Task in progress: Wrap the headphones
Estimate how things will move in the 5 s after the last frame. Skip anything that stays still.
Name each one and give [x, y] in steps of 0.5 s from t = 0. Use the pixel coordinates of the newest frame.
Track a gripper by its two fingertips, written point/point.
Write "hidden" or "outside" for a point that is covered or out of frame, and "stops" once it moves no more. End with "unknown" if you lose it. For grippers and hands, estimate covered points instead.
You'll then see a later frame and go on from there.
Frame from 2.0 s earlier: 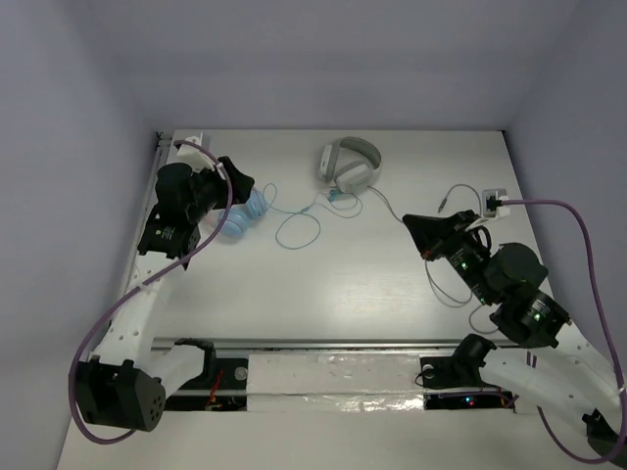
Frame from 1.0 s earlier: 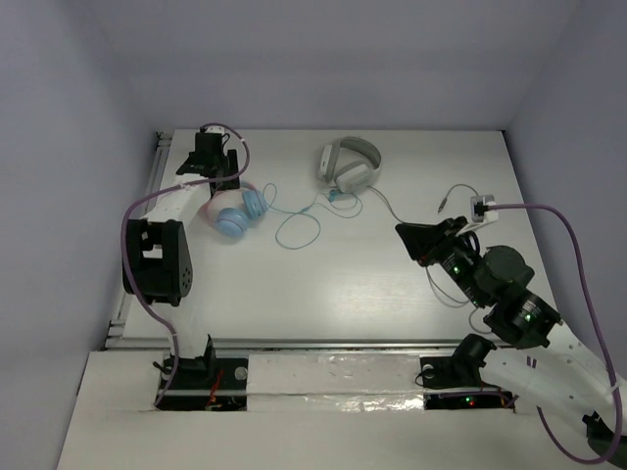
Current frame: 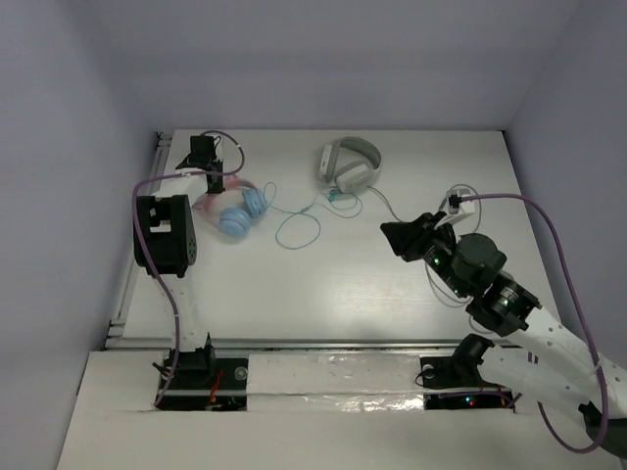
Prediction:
pink and blue cat-ear headphones: [235, 208] [246, 192] [247, 193] [255, 194] [275, 174] [287, 169] [288, 169] [290, 168] [293, 171] [294, 186] [289, 164]
robot's left gripper: [214, 190]/[216, 190] [210, 201]/[225, 199] [213, 202]/[223, 201] [224, 197]/[225, 196] [248, 163]/[249, 163] [262, 166]/[262, 166] [263, 164]/[264, 164] [264, 158]/[265, 158] [281, 169]/[281, 169] [279, 193]/[280, 193] [278, 165]/[279, 165]
robot's right gripper: [384, 222]/[390, 221] [384, 222]/[389, 221] [381, 223]/[387, 222] [373, 223]/[373, 223] [338, 219]/[354, 213] [324, 218]/[344, 202] [318, 214]/[334, 201] [319, 206]/[322, 203] [313, 208]/[313, 208] [331, 172]/[331, 172] [317, 214]/[317, 214]

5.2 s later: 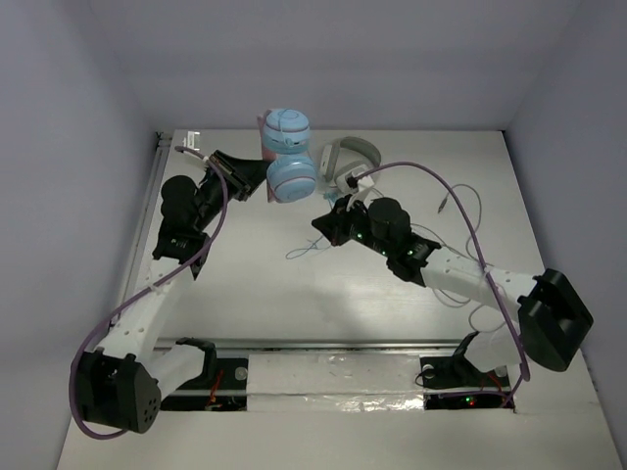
pink and blue cat-ear headphones: [287, 156] [286, 162] [302, 179] [314, 222] [318, 246] [325, 263] [335, 277] [344, 283] [349, 265] [346, 248] [337, 200]
robot's left gripper: [274, 161]/[274, 161] [241, 167]/[241, 167] [252, 184]/[254, 184] [279, 218]/[281, 218] [265, 224]/[266, 224] [287, 238]/[288, 239] [304, 247]/[305, 248] [324, 251]/[325, 252] [323, 225]/[324, 226] [317, 205]/[318, 206] [302, 177]/[303, 177]
robot's right gripper: [313, 222]/[313, 222] [290, 256]/[290, 256] [294, 279]/[295, 279] [320, 261]/[320, 261] [356, 264]/[356, 264] [380, 221]/[380, 221] [386, 209]/[389, 209] [360, 216]/[366, 213] [337, 233]/[347, 226] [319, 237]/[334, 225] [312, 242]/[312, 242]

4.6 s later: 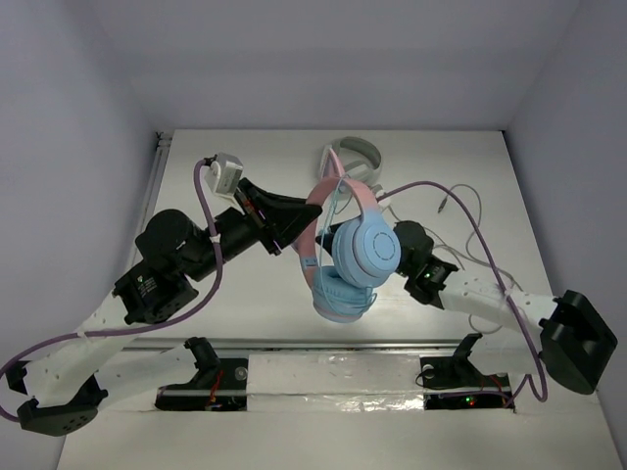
pink and blue cat-ear headphones: [346, 247] [335, 188] [295, 140] [295, 163] [300, 185] [312, 220] [324, 255] [325, 265] [331, 267] [343, 243] [354, 220]
robot's left gripper: [317, 204]/[318, 205] [291, 166]/[292, 166] [239, 145]/[241, 144] [243, 171]/[244, 171] [251, 179]/[253, 179] [257, 199]/[259, 199] [288, 233]/[290, 233] [286, 242]/[287, 243] [298, 239]/[300, 240] [314, 219]/[315, 219] [319, 183]/[320, 184]
robot's right gripper: [317, 236]/[330, 226] [308, 247]/[308, 247] [305, 298]/[305, 298] [315, 319]/[315, 319] [319, 319]/[319, 319] [326, 303]/[326, 303] [358, 246]/[358, 246] [384, 212]/[384, 212] [369, 225]/[369, 225] [358, 231]/[362, 229] [351, 239]/[355, 237]

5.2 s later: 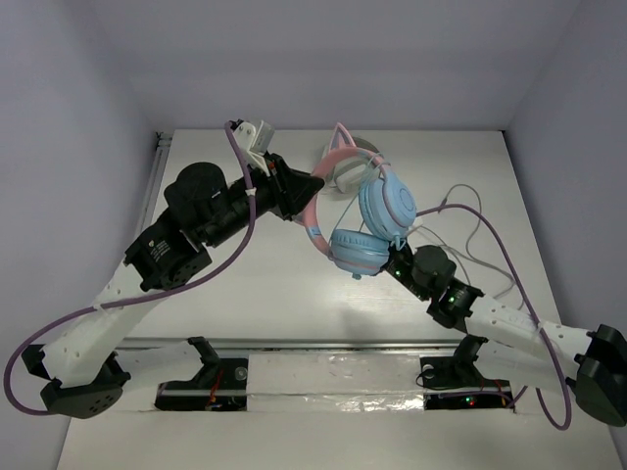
pink and blue cat-ear headphones: [360, 209] [360, 206] [362, 204] [360, 200] [356, 192] [357, 189] [353, 175] [348, 151] [336, 179] [331, 238] [346, 269]
robot's left gripper: [320, 178]/[321, 179] [319, 177]/[320, 177] [321, 176]/[322, 177] [321, 175]/[322, 175] [314, 165]/[315, 165] [316, 164]/[317, 165] [308, 155]/[309, 155] [297, 144]/[299, 144] [291, 176]/[292, 176] [289, 231]/[291, 231] [302, 256]/[303, 257]
robot's right gripper: [349, 241]/[353, 240] [349, 244]/[357, 241] [345, 245]/[359, 240] [348, 242]/[364, 236] [353, 250]/[365, 246] [351, 252]/[358, 250] [351, 253]/[351, 253] [325, 287]/[325, 287] [305, 309]/[305, 309] [317, 299]/[317, 299] [334, 285]/[334, 285]

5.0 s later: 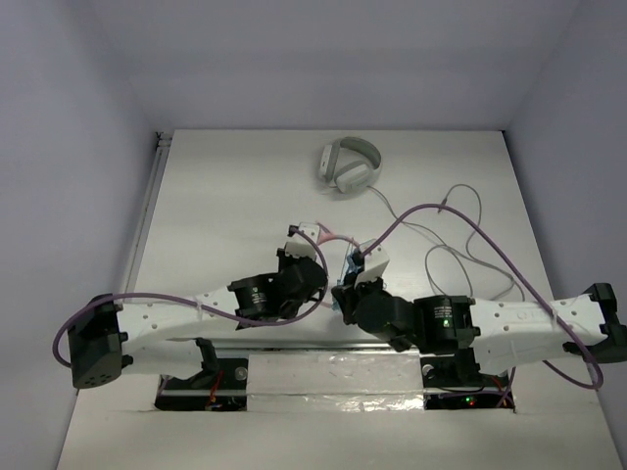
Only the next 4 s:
pink and blue cat-ear headphones: [346, 269] [345, 282] [342, 294] [342, 293] [340, 286] [341, 277] [346, 268] [345, 261] [340, 259]
robot's left gripper: [302, 257]/[303, 257] [304, 266]/[305, 267] [304, 275]/[306, 275] [302, 271]/[303, 272] [303, 261]/[304, 261] [304, 253]/[305, 254] [314, 252]/[315, 252] [305, 248]/[307, 248] [296, 236]/[311, 237]
robot's right gripper: [334, 285]/[334, 285] [359, 274]/[359, 274] [366, 262]/[366, 262] [370, 253]/[370, 253] [375, 241]/[377, 240] [371, 254]/[384, 250] [396, 250]/[396, 250] [392, 255]/[392, 255] [406, 248]/[407, 248]

